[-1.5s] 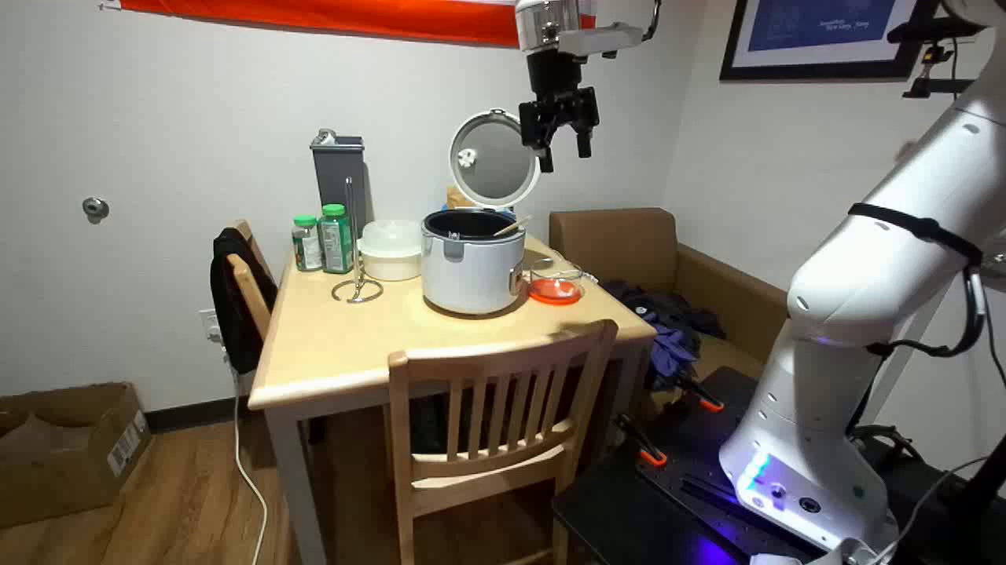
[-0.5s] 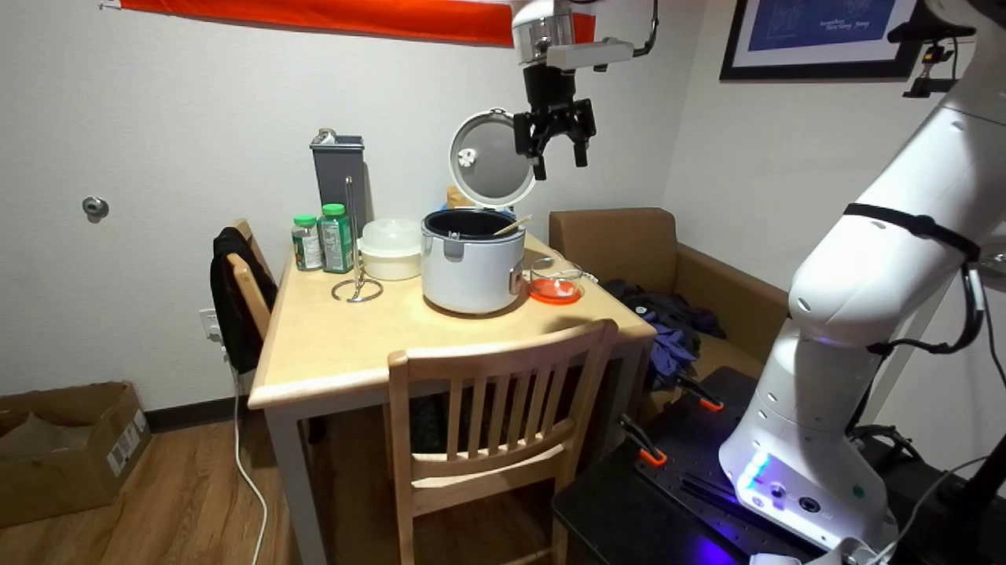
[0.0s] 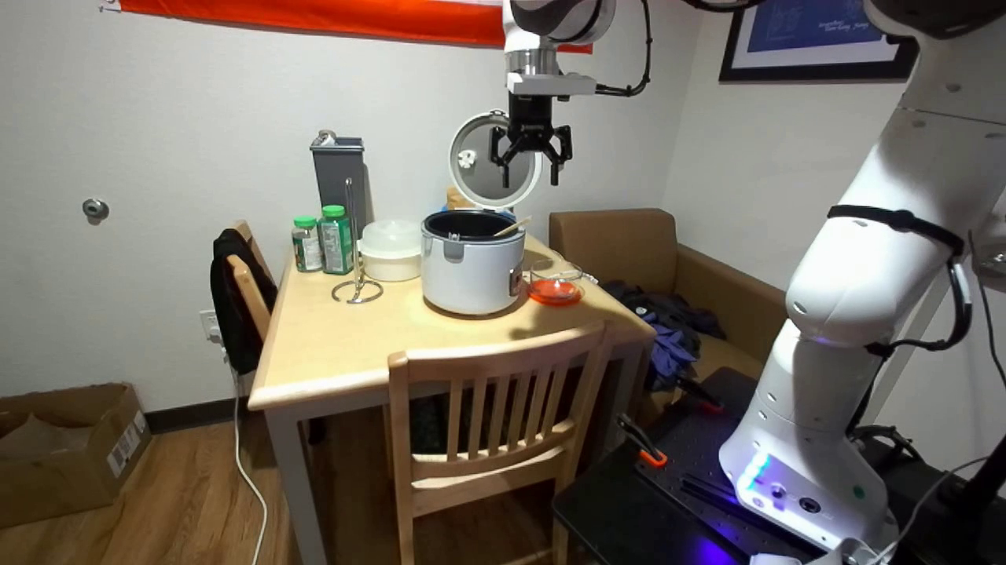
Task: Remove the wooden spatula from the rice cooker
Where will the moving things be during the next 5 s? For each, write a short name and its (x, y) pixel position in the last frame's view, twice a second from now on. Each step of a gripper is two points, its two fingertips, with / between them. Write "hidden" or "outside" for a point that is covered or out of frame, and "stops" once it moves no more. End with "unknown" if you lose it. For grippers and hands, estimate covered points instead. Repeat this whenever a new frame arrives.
gripper: (551, 185)/(507, 186) (515, 175)/(475, 164) (513, 172)/(474, 159) (530, 185)/(495, 177) (556, 195)/(522, 192) (565, 197)/(532, 195) (555, 216)/(525, 211) (540, 216)/(513, 206) (541, 219)/(513, 209) (535, 224)/(514, 217) (530, 216)/(522, 212)

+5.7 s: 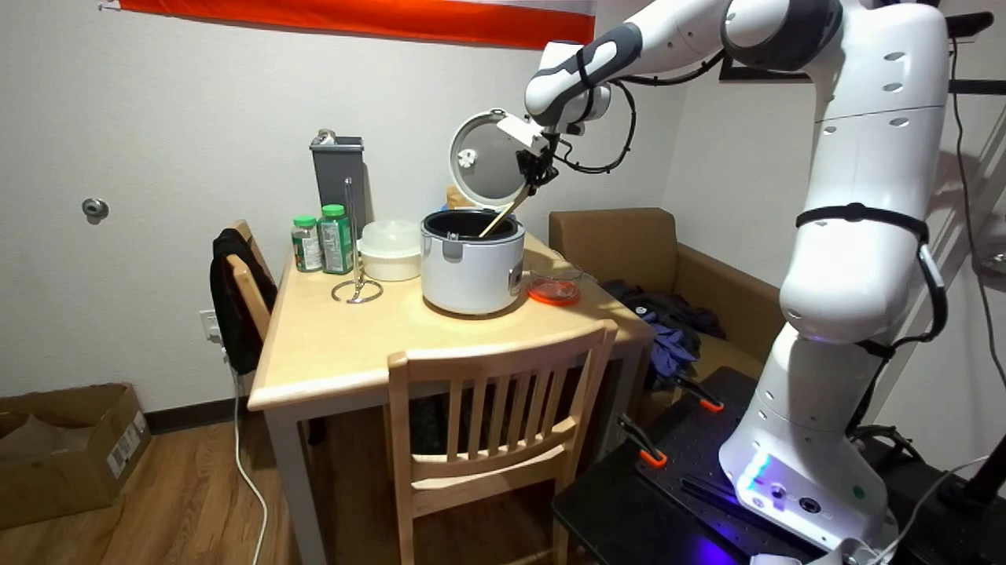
wooden spatula: (490, 226) (501, 196) (511, 166) (509, 173) (505, 188) (501, 200) (502, 221) (511, 246) (521, 272) (522, 290) (518, 301)
gripper: (531, 194)/(529, 192) (535, 165)/(532, 162) (558, 124)/(555, 121) (565, 137)/(562, 135) (564, 162)/(561, 160) (561, 169)/(558, 166) (558, 198)/(556, 196) (581, 223)/(578, 221) (587, 254)/(584, 253) (584, 279)/(582, 278) (580, 296)/(578, 295)

